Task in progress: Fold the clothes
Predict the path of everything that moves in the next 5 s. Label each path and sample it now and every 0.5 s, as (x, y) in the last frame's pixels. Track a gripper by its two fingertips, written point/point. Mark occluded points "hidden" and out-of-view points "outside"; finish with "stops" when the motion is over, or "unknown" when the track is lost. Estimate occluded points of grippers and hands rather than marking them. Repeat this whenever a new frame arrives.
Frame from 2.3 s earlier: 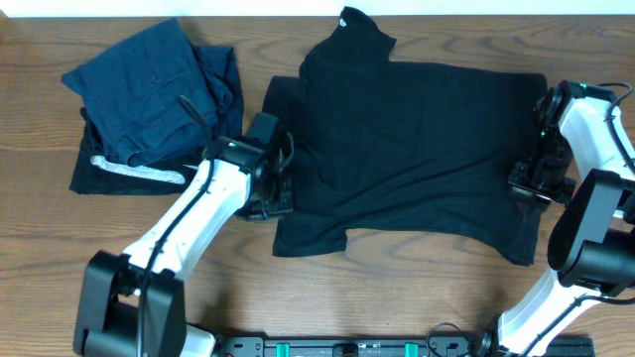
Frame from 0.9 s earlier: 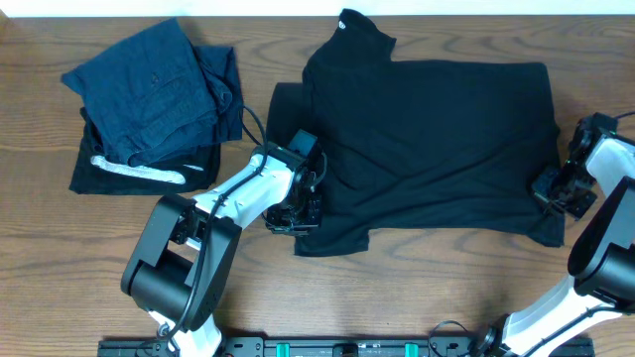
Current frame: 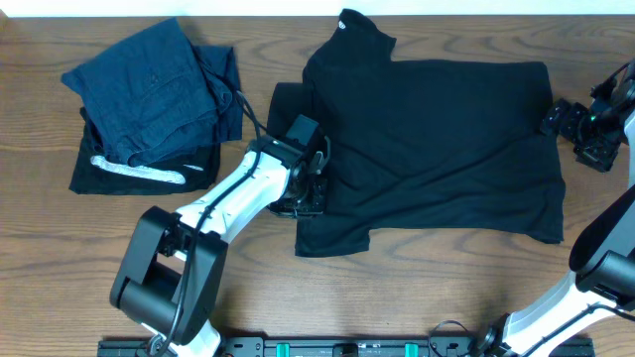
black t-shirt: (416, 143) (416, 143) (416, 143) (411, 145) (406, 148) (404, 150) stops
robot's left gripper: (315, 215)/(316, 215) (307, 229)/(308, 229) (311, 226)/(312, 226) (307, 230)/(308, 229) (292, 257)/(292, 256) (289, 248)/(289, 247) (300, 152)/(301, 152) (283, 124)/(284, 124) (281, 128)/(282, 128) (269, 133)/(275, 133) (256, 102)/(257, 102)
robot's right gripper: (538, 129)/(577, 156) (538, 130)/(577, 157) (538, 130)/(577, 157) (538, 129)/(577, 157) (538, 129)/(577, 157) (538, 129)/(577, 157) (538, 129)/(577, 157) (538, 129)/(577, 157) (538, 129)/(577, 157) (538, 129)/(577, 157) (544, 114)/(567, 132)

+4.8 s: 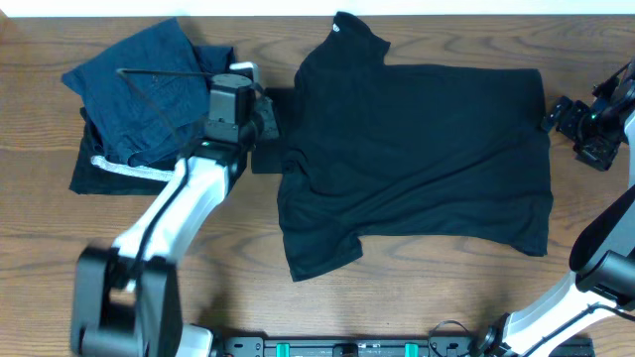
robot's left gripper: (263, 103)/(267, 103) (243, 73)/(244, 73) outside (322, 22)/(323, 22) (318, 54)/(319, 54) (311, 57)/(312, 57) (311, 66)/(312, 66) (304, 64)/(304, 64) (274, 45)/(285, 45) (270, 139)/(285, 140) (255, 192)/(278, 190)
robot's right gripper: (539, 126)/(577, 155) (545, 74)/(545, 74) (538, 55)/(538, 55) (521, 77)/(521, 77) (516, 86)/(516, 86) (516, 86)/(516, 86) (518, 87)/(518, 87) (532, 90)/(532, 90) (529, 89)/(559, 99) (535, 133)/(568, 153) (507, 212)/(532, 232)

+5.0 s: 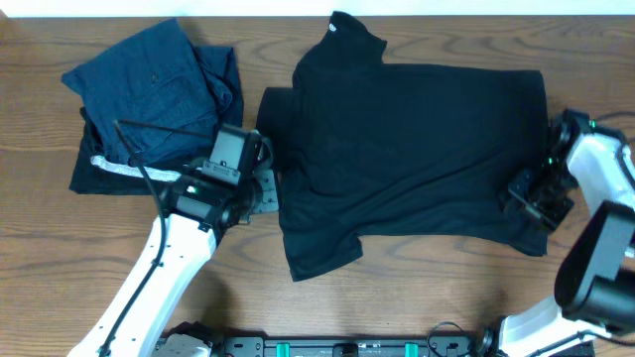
robot's left gripper: (255, 192)/(278, 190) (273, 215)/(297, 210) (280, 245)/(308, 243) (276, 251)/(309, 246) (285, 260)/(316, 255) (282, 276)/(309, 271) (297, 272)/(299, 271) (298, 265)/(299, 265) (288, 268)/(289, 267) (297, 237)/(298, 237) (306, 168)/(307, 168)
robot's right gripper: (507, 212)/(532, 232) (507, 230)/(529, 254) (514, 235)/(527, 251) (511, 227)/(530, 252) (512, 228)/(530, 252) (513, 230)/(529, 252) (520, 239)/(527, 248) (526, 250)/(526, 250) (536, 247)/(536, 247) (542, 226)/(542, 226) (535, 212)/(535, 212)

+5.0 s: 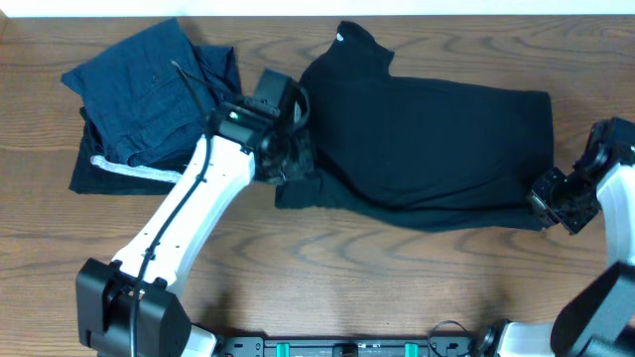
black t-shirt: (407, 142) (407, 137) (407, 133) (406, 131) stops
robot's left gripper: (306, 168)/(307, 168) (317, 128)/(318, 128) (325, 115)/(326, 115) (316, 110)/(317, 109) (317, 108)/(318, 108) (316, 111)/(317, 111) (291, 111)/(324, 109) (270, 152)/(305, 152) (275, 156)/(308, 157) (276, 163)/(305, 164) (281, 155)/(310, 156)
robot's right gripper: (535, 212)/(535, 212) (532, 195)/(532, 195) (526, 179)/(526, 179) (531, 170)/(531, 170) (534, 166)/(534, 166) (534, 159)/(538, 164) (522, 145)/(554, 166) (515, 179)/(535, 192) (518, 189)/(533, 198) (520, 194)/(537, 205) (527, 194)/(546, 202)

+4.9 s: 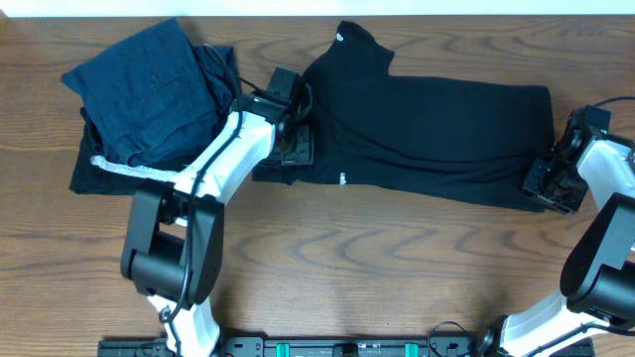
robot's left gripper: (279, 154)/(309, 155) (276, 159)/(306, 159) (247, 172)/(277, 168) (250, 176)/(278, 171) (254, 173)/(275, 168) (243, 169)/(264, 164) (242, 168)/(263, 163) (260, 167)/(261, 167) (255, 164)/(256, 164) (272, 163)/(273, 163) (274, 163)/(275, 163)
robot's right gripper: (529, 196)/(547, 205) (533, 191)/(552, 199) (530, 189)/(549, 197) (524, 192)/(544, 200) (536, 197)/(536, 197) (547, 197)/(547, 197) (552, 193)/(552, 193) stops

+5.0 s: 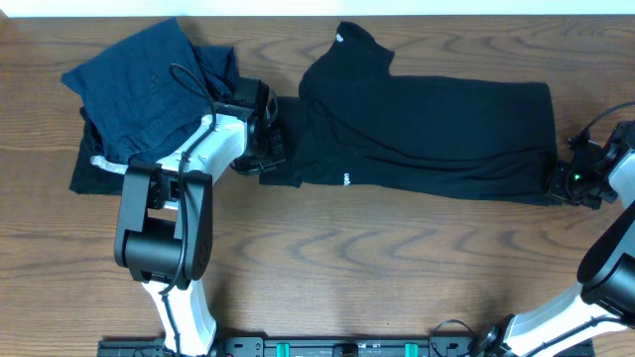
robot's left gripper: (274, 163)/(275, 163) (274, 163)/(275, 163) (273, 163)/(274, 162) (272, 163)/(273, 162) (272, 162)/(273, 162) (271, 162)/(272, 161) (294, 154)/(296, 154) (332, 155)/(333, 155) (341, 164)/(342, 164) (345, 165)/(346, 165) (354, 146)/(355, 146)
robot's right gripper: (550, 190)/(550, 190) (559, 184)/(559, 184) (568, 190)/(568, 190) (569, 187)/(569, 187) (567, 186)/(577, 190) (569, 153)/(587, 161) (543, 152)/(551, 156) (532, 170)/(538, 172) stops

